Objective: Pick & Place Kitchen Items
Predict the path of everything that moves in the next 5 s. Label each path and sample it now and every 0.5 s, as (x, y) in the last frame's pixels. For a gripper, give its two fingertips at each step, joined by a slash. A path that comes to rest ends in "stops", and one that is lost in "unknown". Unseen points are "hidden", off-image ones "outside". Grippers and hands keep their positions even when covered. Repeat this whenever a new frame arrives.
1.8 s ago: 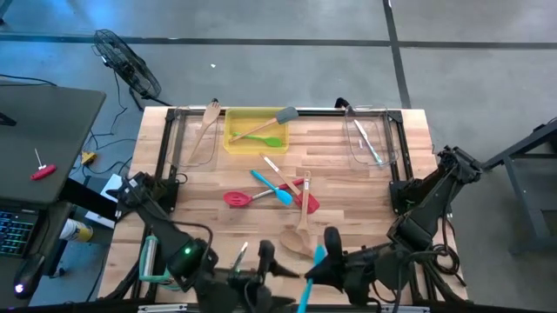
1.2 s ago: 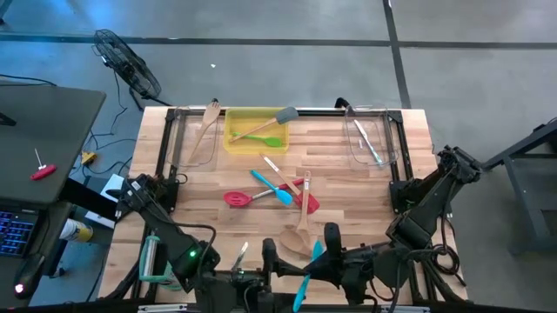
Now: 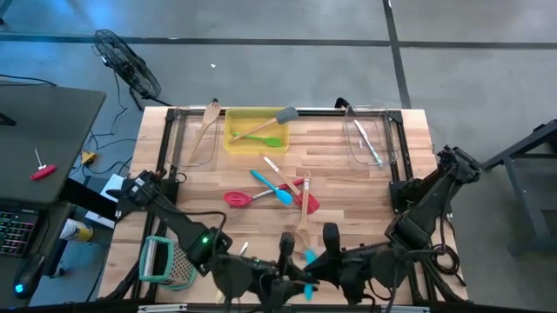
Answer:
blue silicone spatula: (309, 275) (309, 272) (310, 266) (294, 219) (279, 177) (269, 147) (259, 118) (259, 125) (259, 131) (259, 136) (259, 138)
robot's left gripper: (319, 288)/(318, 292) (321, 286)/(321, 288) (322, 277)/(322, 280) (308, 220)/(309, 222) (283, 124)/(283, 125) (275, 101)/(275, 102) (272, 111)/(272, 112) (270, 119)/(271, 119) (267, 116)/(270, 124) (264, 127)/(267, 135) (268, 175)/(271, 185)
robot's right gripper: (305, 274)/(305, 273) (306, 273)/(305, 271) (309, 259)/(308, 253) (332, 227)/(341, 213) (335, 216)/(341, 202) (335, 195)/(342, 180) (332, 184)/(340, 170) (332, 184)/(340, 170) (332, 184)/(340, 170) (334, 188)/(341, 174) (338, 199)/(343, 185)

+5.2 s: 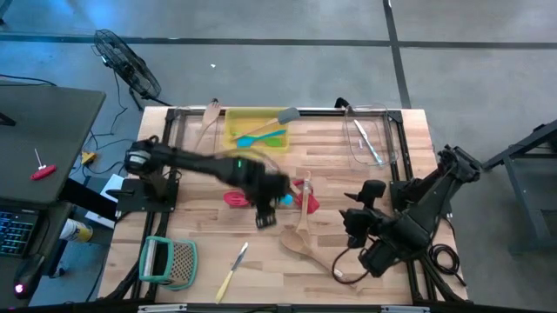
robot's left gripper: (269, 205)/(271, 216) (284, 229)/(288, 238) (274, 226)/(281, 233) (276, 233)/(282, 239) stops
robot's right gripper: (341, 207)/(345, 192) (352, 229)/(355, 213) (365, 266)/(363, 249) (363, 288)/(356, 272) (354, 301)/(348, 285) (346, 305)/(340, 289) (340, 299)/(335, 284) (342, 292)/(337, 277) (342, 288)/(339, 274) stops

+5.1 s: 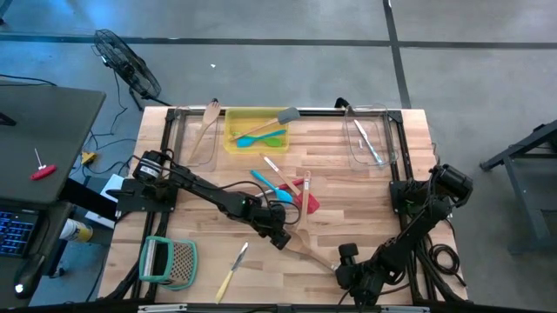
robot's left gripper: (277, 236)/(284, 242) (277, 238)/(284, 244) (280, 238)/(286, 245) (281, 238)/(287, 244) (282, 238)/(287, 244) (284, 240)/(289, 248) (278, 239)/(283, 246) (267, 232)/(271, 239) (269, 233)/(271, 239) (276, 239)/(279, 244) (273, 239)/(278, 242)

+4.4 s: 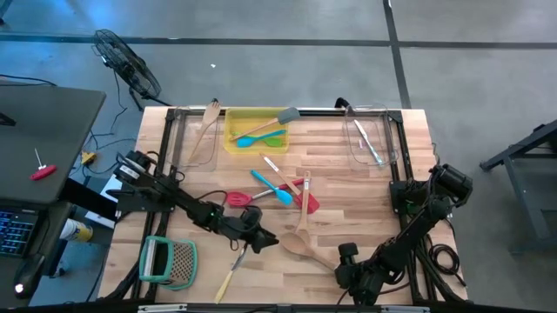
wooden spoon: (319, 259) (319, 259) (319, 259) (319, 259) (319, 259) (319, 259) (319, 259) (319, 260) (322, 262) (326, 265) (328, 267)
robot's left gripper: (275, 238)/(278, 243) (273, 239)/(279, 243) (273, 235)/(279, 238) (270, 235)/(277, 237) (273, 236)/(280, 239) (276, 240)/(283, 242) (279, 238)/(286, 240) (279, 238)/(286, 239) (281, 238)/(288, 240) (292, 246)/(299, 249) (291, 246)/(298, 249)

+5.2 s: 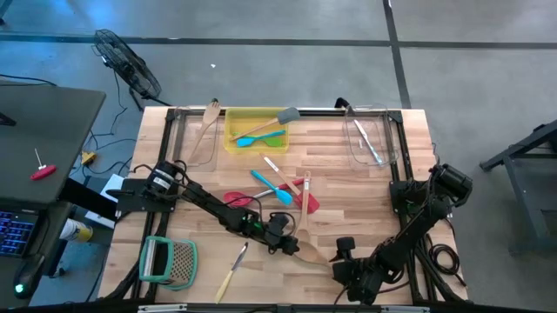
wooden spoon: (328, 267) (329, 267) (329, 267) (331, 271) (333, 274) (335, 278) (342, 288) (339, 286) (337, 284) (334, 279) (334, 276)
robot's left gripper: (291, 246)/(297, 249) (291, 246)/(297, 249) (291, 246)/(297, 249) (291, 246)/(297, 249) (290, 247)/(297, 250) (293, 250)/(299, 254) (301, 256)/(305, 261) (302, 269)/(303, 274) (295, 283)/(295, 290) (293, 287)/(292, 295) (291, 288)/(290, 295)
robot's right gripper: (333, 277)/(330, 263) (329, 272)/(328, 257) (328, 270)/(327, 256) (325, 261)/(326, 254) (327, 260)/(327, 256) (329, 271)/(329, 267) (332, 295)/(331, 291) (326, 293)/(325, 289) (325, 288)/(324, 284) (322, 283)/(321, 278) (322, 280)/(321, 276)

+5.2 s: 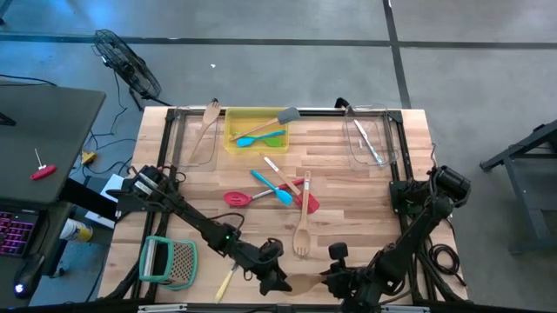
wooden spoon: (333, 276) (332, 274) (331, 272) (329, 270) (328, 267) (328, 261) (307, 218) (270, 161) (236, 133) (201, 105) (198, 113)
robot's left gripper: (291, 283)/(292, 290) (294, 277)/(295, 282) (294, 279)/(294, 281) (291, 277)/(291, 278) (292, 274)/(292, 274) (295, 268)/(295, 268) (287, 231)/(287, 231) (245, 182)/(245, 182) (213, 152)/(213, 152) (182, 132)/(182, 132) (178, 136)/(178, 136)
robot's right gripper: (322, 279)/(321, 275) (322, 279)/(321, 274) (319, 275)/(319, 271) (317, 271)/(317, 267) (312, 270)/(311, 255) (328, 276)/(336, 260) (339, 292)/(346, 274) (329, 302)/(331, 282) (319, 301)/(320, 280) (299, 288)/(301, 268) (286, 270)/(290, 251)

